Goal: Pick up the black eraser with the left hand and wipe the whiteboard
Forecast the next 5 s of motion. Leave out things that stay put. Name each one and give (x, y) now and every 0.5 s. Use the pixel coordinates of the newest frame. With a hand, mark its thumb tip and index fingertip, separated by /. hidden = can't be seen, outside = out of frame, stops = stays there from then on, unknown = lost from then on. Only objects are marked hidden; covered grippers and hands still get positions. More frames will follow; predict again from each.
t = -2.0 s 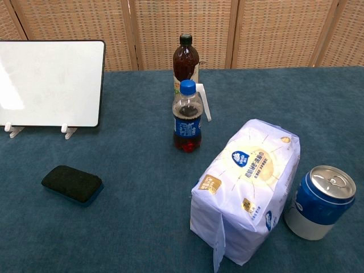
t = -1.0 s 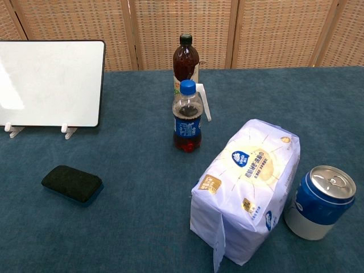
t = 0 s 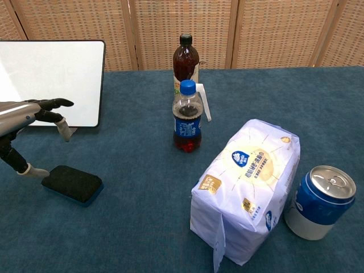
black eraser with blue base: (73, 185) (73, 185) (73, 185) (74, 184) (75, 182) (63, 146) (43, 97) (39, 77) (54, 81) (58, 79) (59, 79)
five-fingered robot hand: (48, 174)/(68, 140) (57, 185)/(78, 152) (60, 191)/(81, 160) (66, 196)/(87, 166) (72, 197)/(90, 170) (63, 161)/(76, 134) (44, 113)/(54, 87) (43, 91)/(50, 66) (57, 93)/(64, 72) (61, 91)/(69, 69) (60, 92)/(69, 70)

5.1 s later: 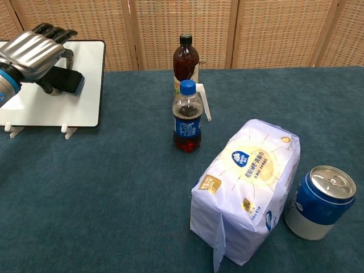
black eraser with blue base: (59, 80) (56, 82) (55, 88) (54, 89) (53, 89) stops
five-fingered robot hand: (60, 93)/(69, 70) (57, 94)/(66, 72) (55, 100)/(65, 78) (54, 101)/(63, 79) (54, 102)/(62, 79) (55, 100)/(61, 76) (55, 99)/(63, 72) (54, 99)/(63, 71) (53, 99)/(62, 71) (56, 96)/(63, 65) (63, 87)/(64, 50)

